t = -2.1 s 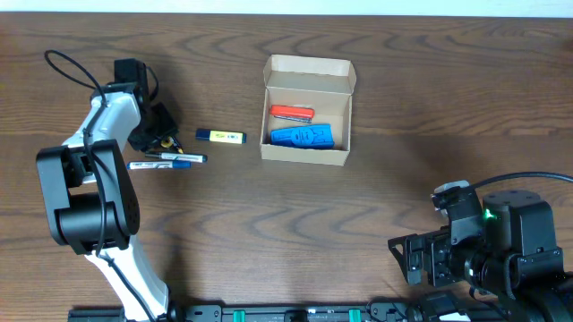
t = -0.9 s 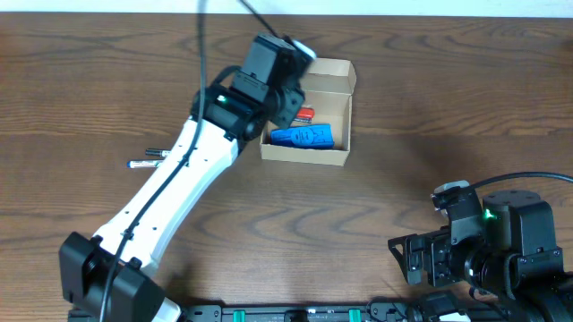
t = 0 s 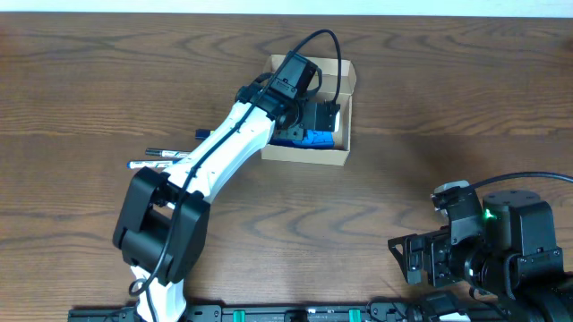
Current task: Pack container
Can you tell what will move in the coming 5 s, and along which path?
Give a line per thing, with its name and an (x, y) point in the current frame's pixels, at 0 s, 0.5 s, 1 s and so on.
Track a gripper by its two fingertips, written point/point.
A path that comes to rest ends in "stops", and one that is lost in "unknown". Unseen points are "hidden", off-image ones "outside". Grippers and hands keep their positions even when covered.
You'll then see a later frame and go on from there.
robot's left gripper: (301, 107)/(299, 124) (297, 112)/(294, 129) (290, 105)/(288, 128) (272, 79)/(284, 107) (163, 102)/(201, 92) (190, 127)/(220, 98) (219, 150)/(238, 115) (223, 150)/(236, 117) (224, 149)/(234, 121) (226, 143)/(231, 129) (230, 134)/(232, 132)

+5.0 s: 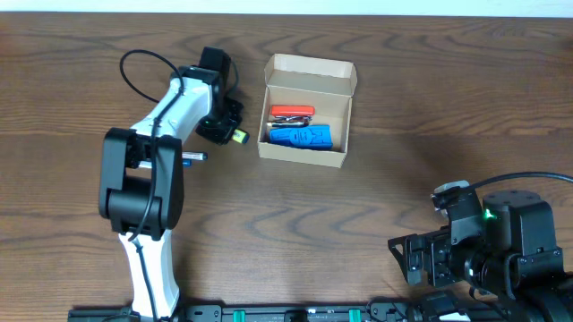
yellow highlighter: (226, 131) (229, 88) hidden hidden hidden hidden (336, 133) stops
black-capped marker: (176, 155) (176, 155) (176, 155) (176, 155) (176, 155) (176, 155) (176, 155) hidden (176, 155) (177, 154) (179, 142)
robot's left gripper: (230, 134)/(232, 132) (240, 79)/(244, 77) (315, 100)/(319, 101) (325, 117)/(329, 118) (329, 126)/(333, 127) (328, 127)/(341, 129) (319, 128)/(341, 131) (177, 125)/(202, 112) (139, 158)/(150, 139) (159, 158)/(167, 141) (168, 160)/(175, 144)

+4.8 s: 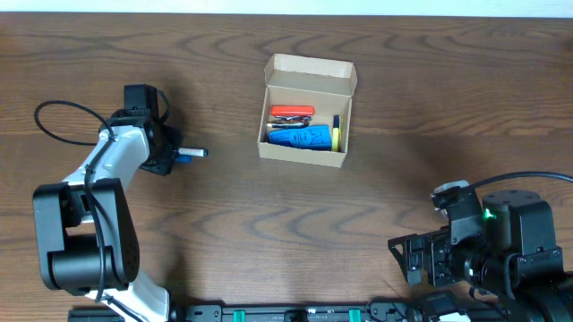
blue-capped marker: (159, 157) (161, 148) (160, 148) (160, 148) (159, 151) (197, 102) (273, 97) (307, 124) (304, 134) hidden hidden
black-capped marker: (177, 150) (181, 131) (182, 123) (181, 129) stops
robot's left gripper: (168, 162)/(174, 146) (169, 161)/(175, 145) (170, 160)/(174, 147) (171, 155)/(172, 152) (171, 162)/(172, 161) (209, 110)/(211, 109) (284, 110)/(286, 112) (293, 122)/(292, 124) (298, 120)/(294, 132) (290, 97)/(289, 117) (228, 73)/(239, 81)

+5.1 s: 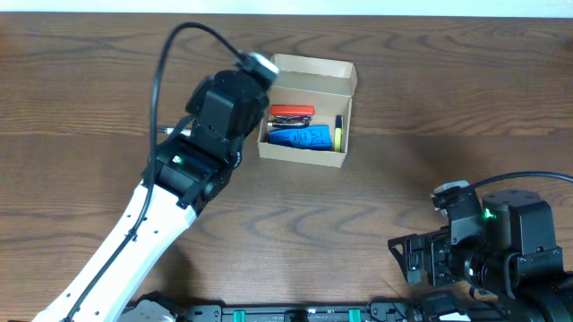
black-capped marker: (181, 132) (181, 132) (181, 132) (181, 132) (181, 131) (182, 129) (183, 128) hidden hidden (301, 135) (301, 135)
robot's left gripper: (216, 77)/(232, 86) (163, 96)/(178, 91) (178, 121)/(196, 106) (184, 129)/(196, 108) (185, 141)/(196, 121) (189, 138)/(194, 127) (195, 128)/(196, 127) (261, 57)/(263, 58) (313, 110)/(313, 112) (297, 119)/(297, 121) (295, 102)/(293, 133)

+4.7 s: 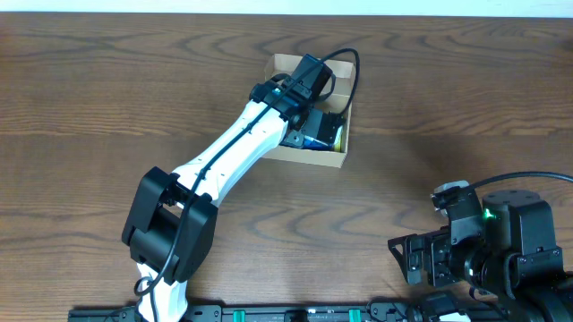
robot's left gripper: (300, 104)/(292, 133) (290, 98)/(294, 126) (240, 89)/(240, 90) (207, 89)/(208, 89) (187, 85)/(230, 94) (203, 92)/(231, 94) (224, 106)/(225, 106) (230, 112)/(231, 112) (231, 111)/(232, 111) (236, 78)/(236, 78) (251, 92)/(252, 92)
robot's right gripper: (390, 243)/(439, 232) (390, 243)/(439, 232) (390, 243)/(439, 232) (390, 242)/(439, 231) (389, 207)/(435, 200) (399, 152)/(399, 152) (375, 128)/(375, 128) (350, 111)/(350, 111) (344, 108)/(344, 108) (357, 93)/(357, 93) (350, 97)/(350, 97)

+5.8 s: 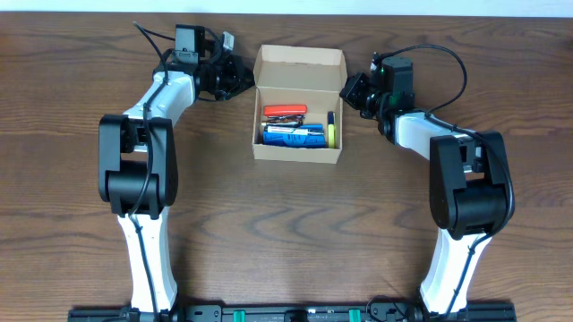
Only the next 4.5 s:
cardboard box: (298, 105) (295, 92) (286, 98) (282, 122) (280, 131) (280, 132) (280, 132) (280, 132) (280, 132) (285, 131)
robot's left gripper: (258, 77)/(259, 77) (256, 71)/(256, 70) (252, 57)/(252, 57) (250, 60)/(251, 60) (241, 102)/(241, 103) (247, 129)/(248, 130) (247, 139)/(247, 140) (230, 128)/(230, 128) (216, 140)/(217, 140) (237, 145)/(238, 145)
robot's right gripper: (338, 83)/(338, 83) (332, 74)/(332, 74) (324, 70)/(324, 70) (321, 78)/(321, 78) (324, 101)/(324, 101) (312, 140)/(312, 140) (319, 158)/(319, 158) (331, 147)/(331, 147) (345, 150)/(345, 150) (333, 132)/(333, 132)

